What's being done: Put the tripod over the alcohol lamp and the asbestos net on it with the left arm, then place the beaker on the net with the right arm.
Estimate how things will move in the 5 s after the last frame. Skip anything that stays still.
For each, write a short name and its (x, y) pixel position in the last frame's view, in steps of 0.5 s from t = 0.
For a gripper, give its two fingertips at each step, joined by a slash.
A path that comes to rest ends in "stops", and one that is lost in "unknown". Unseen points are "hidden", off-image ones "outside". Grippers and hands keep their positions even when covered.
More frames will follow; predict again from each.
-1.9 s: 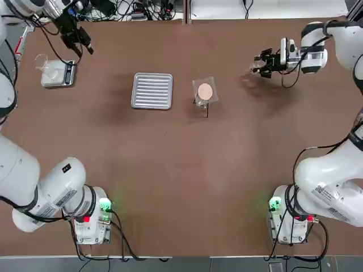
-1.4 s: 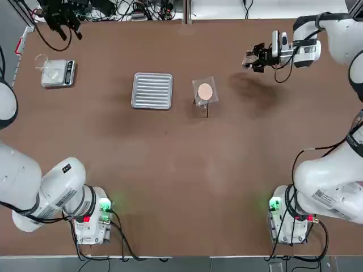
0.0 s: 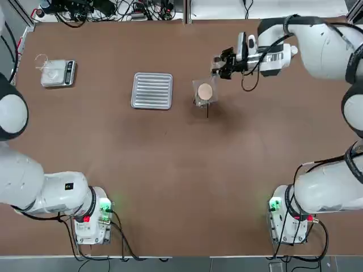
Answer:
small glass beaker: (216, 65) (210, 75) (209, 78) (208, 83) stops
right gripper: (214, 60)/(213, 71) (209, 70)/(207, 81) (206, 74)/(205, 85) (206, 78)/(205, 88) (205, 76)/(203, 87) (205, 76)/(204, 88) (205, 76)/(204, 88) (208, 73)/(204, 89) (210, 73)/(206, 91) (213, 75)/(208, 92) (216, 73)/(212, 89)

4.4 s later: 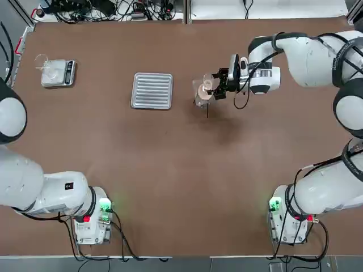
right gripper: (212, 75)/(208, 92) (214, 74)/(210, 91) (222, 67)/(218, 83) (242, 44)/(237, 61) (250, 27)/(245, 43) (252, 25)/(246, 40) (256, 16)/(248, 27) (261, 2)/(253, 10) outside outside outside

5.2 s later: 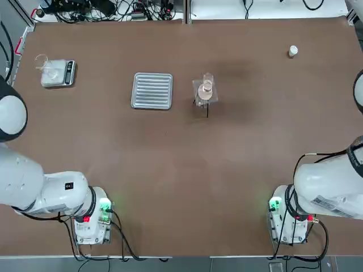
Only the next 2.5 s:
right gripper: outside outside (297, 7)/(281, 4) (307, 5)/(289, 4) (321, 2)/(300, 3) (320, 1)/(298, 2)

